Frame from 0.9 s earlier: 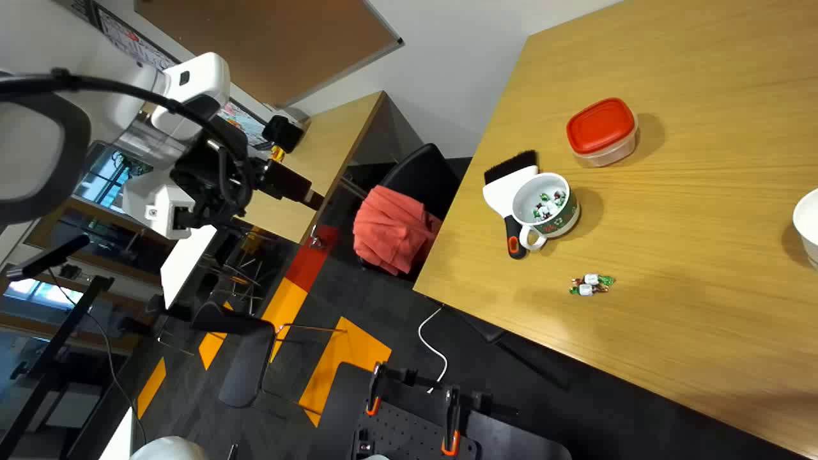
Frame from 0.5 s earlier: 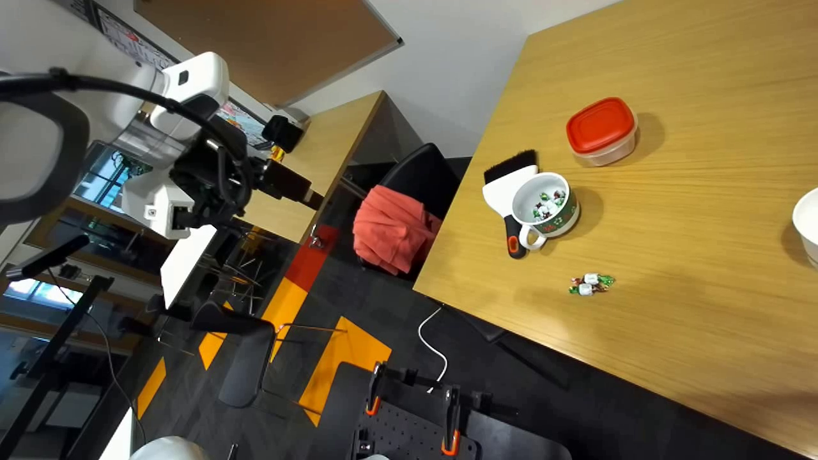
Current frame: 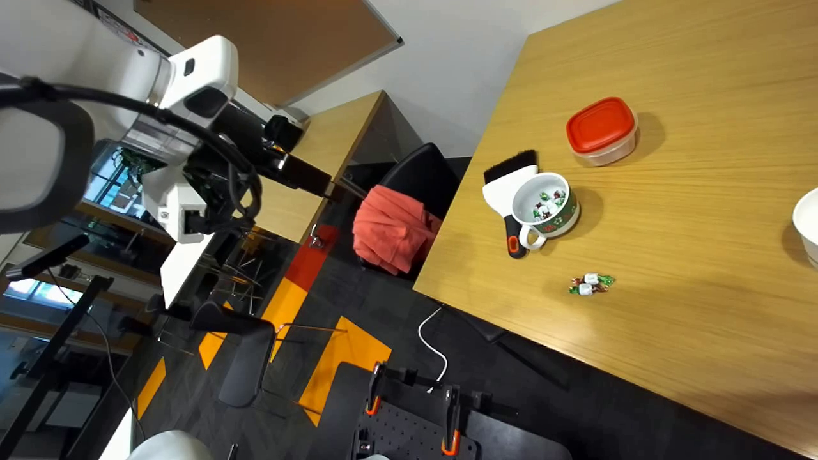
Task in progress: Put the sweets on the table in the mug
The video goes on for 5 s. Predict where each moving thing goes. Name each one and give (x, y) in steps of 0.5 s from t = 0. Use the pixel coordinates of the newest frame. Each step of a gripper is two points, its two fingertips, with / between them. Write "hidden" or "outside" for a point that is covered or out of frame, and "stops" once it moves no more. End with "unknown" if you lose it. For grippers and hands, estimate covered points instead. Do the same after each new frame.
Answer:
gripper: (343, 193)/(308, 181) (428, 224)/(396, 198) (514, 266)/(486, 227) (556, 293)/(529, 247) (563, 299)/(538, 253) (586, 310)/(565, 263) (594, 315)/(584, 266) (595, 315)/(593, 267) (603, 313)/(603, 265) (604, 312)/(605, 266) (603, 295)/(603, 274)

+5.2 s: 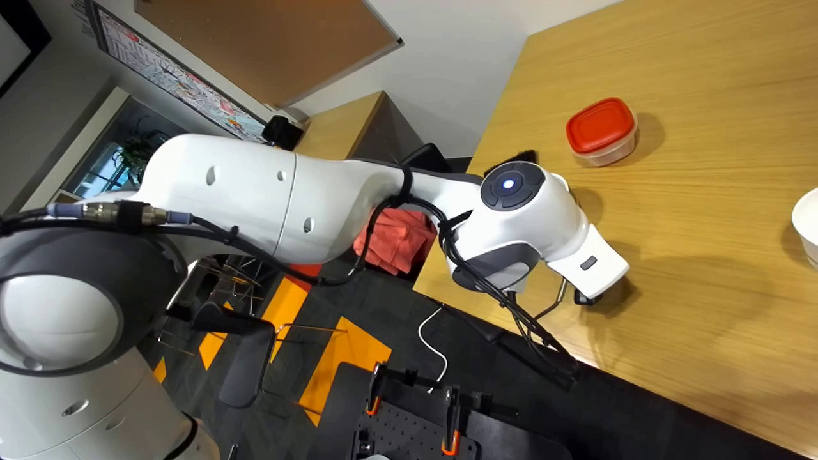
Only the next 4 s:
green-wrapped sweet: hidden hidden (571, 248) (556, 196) (538, 175) (549, 175) (548, 188) (551, 203) (551, 203)
green-wrapped sweet: hidden hidden (569, 252) (553, 200) (536, 178) (546, 179) (546, 197) (542, 207) (542, 207)
gripper: (604, 288)/(604, 278) (601, 282)/(601, 281) (579, 260)/(579, 259) (553, 200)/(553, 199) (538, 178)/(538, 177) (550, 177)/(550, 176) (550, 182)/(547, 175) (549, 197)/(540, 166) (541, 215)/(531, 172)

